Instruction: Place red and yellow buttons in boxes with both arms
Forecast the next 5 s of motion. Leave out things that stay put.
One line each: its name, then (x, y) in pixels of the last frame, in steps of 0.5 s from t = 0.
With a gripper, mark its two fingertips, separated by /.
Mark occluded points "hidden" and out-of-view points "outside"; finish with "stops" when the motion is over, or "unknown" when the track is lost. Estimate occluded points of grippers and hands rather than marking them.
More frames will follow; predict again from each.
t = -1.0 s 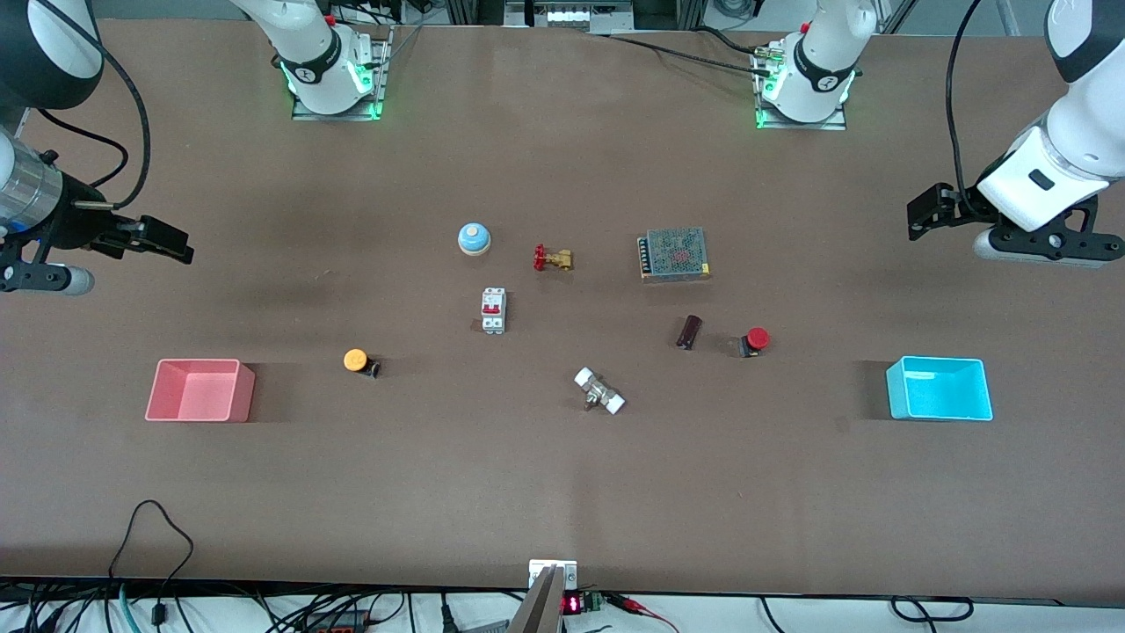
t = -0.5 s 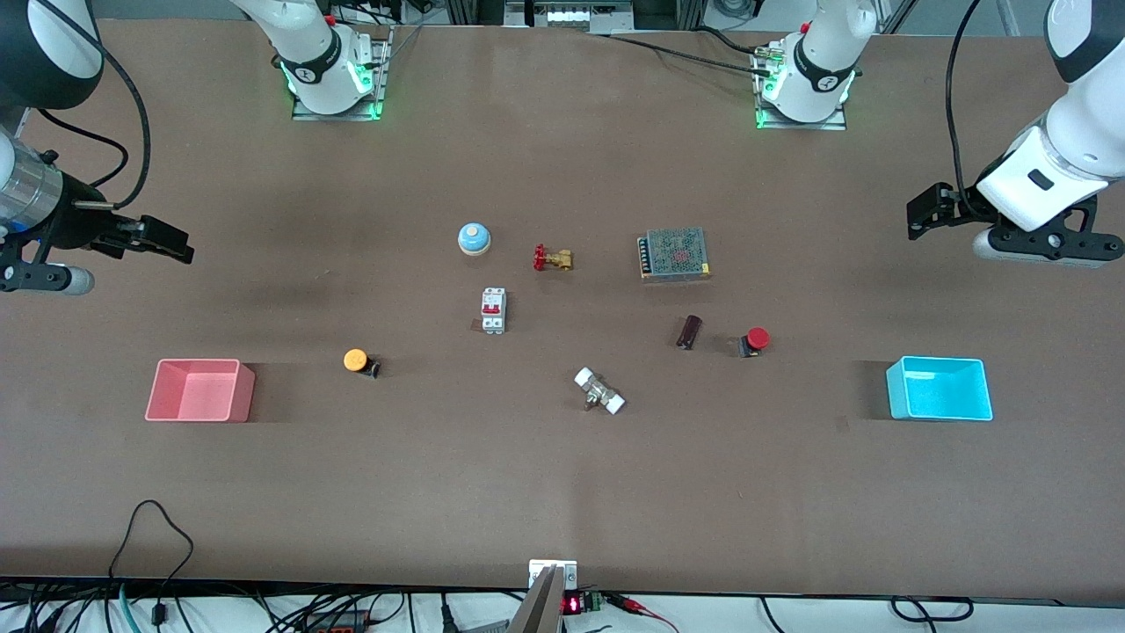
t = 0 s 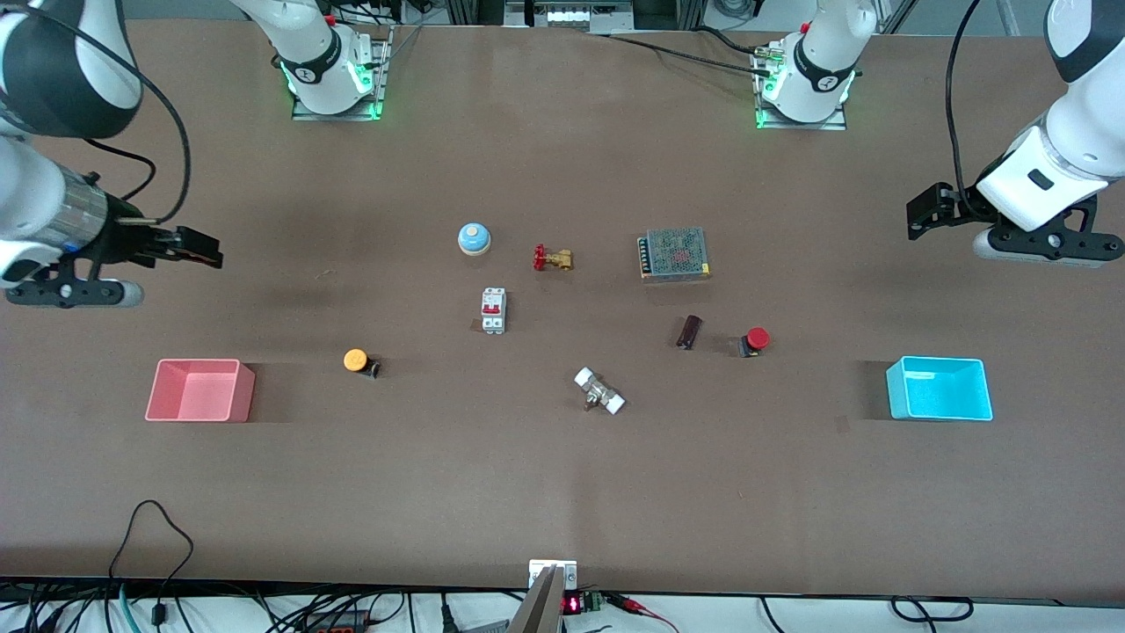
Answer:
yellow push button: (360, 362) (360, 362) (360, 362) (360, 362) (360, 362) (360, 362) (360, 362) (360, 362) (339, 359) (275, 358) (211, 369)
red push button: (754, 341) (754, 341) (754, 341) (754, 341) hidden hidden hidden hidden (841, 351) (910, 365) (942, 387)
robot's left gripper: (912, 235)/(980, 241) (902, 242)/(969, 249) (816, 289)/(875, 290) (755, 339)/(807, 341) (723, 346)/(770, 346) (726, 346)/(771, 346) (735, 348)/(758, 347) (756, 358)/(774, 357) (827, 351)/(847, 349) (914, 373)/(934, 373) (937, 394)/(957, 395)
robot's right gripper: (159, 263)/(219, 263) (212, 309)/(268, 307) (265, 346)/(318, 345) (307, 365)/(356, 370) (335, 377)/(382, 381) (338, 374)/(384, 378) (343, 369)/(382, 373) (355, 370)/(374, 372) (351, 370)/(369, 371) (244, 368)/(264, 366) (192, 385)/(212, 382)

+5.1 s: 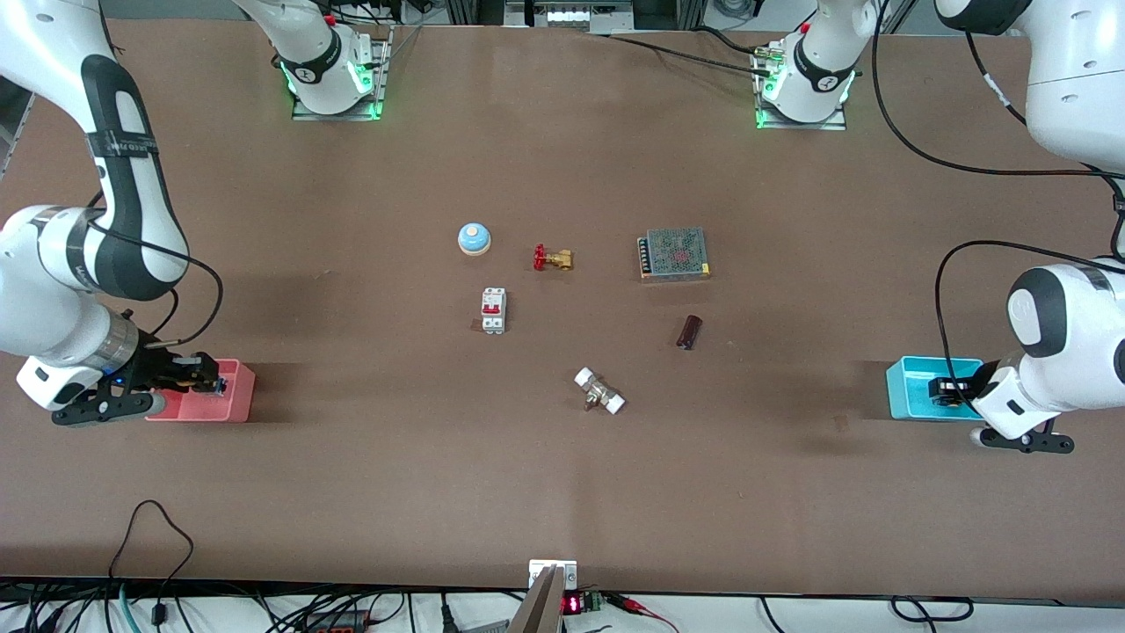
yellow push button: (200, 371) (186, 373) (177, 375) (192, 378) (201, 381) stops
robot's left gripper: (936, 395)/(955, 397) (936, 390)/(955, 391) (926, 389)/(944, 389) (922, 391)/(943, 392) (919, 387)/(966, 388) (938, 359)/(990, 362) (879, 314)/(938, 319) (862, 268)/(929, 279) (902, 266)/(971, 265) (906, 231)/(974, 229) (905, 230)/(973, 230)
robot's right gripper: (193, 390)/(213, 387) (177, 395)/(197, 392) (172, 391)/(191, 388) (188, 393)/(207, 390) (198, 397)/(216, 395) (199, 399)/(221, 395) (194, 400)/(226, 395) (161, 374)/(213, 364) (103, 296)/(165, 291) (84, 250)/(147, 247) (90, 245)/(155, 241)

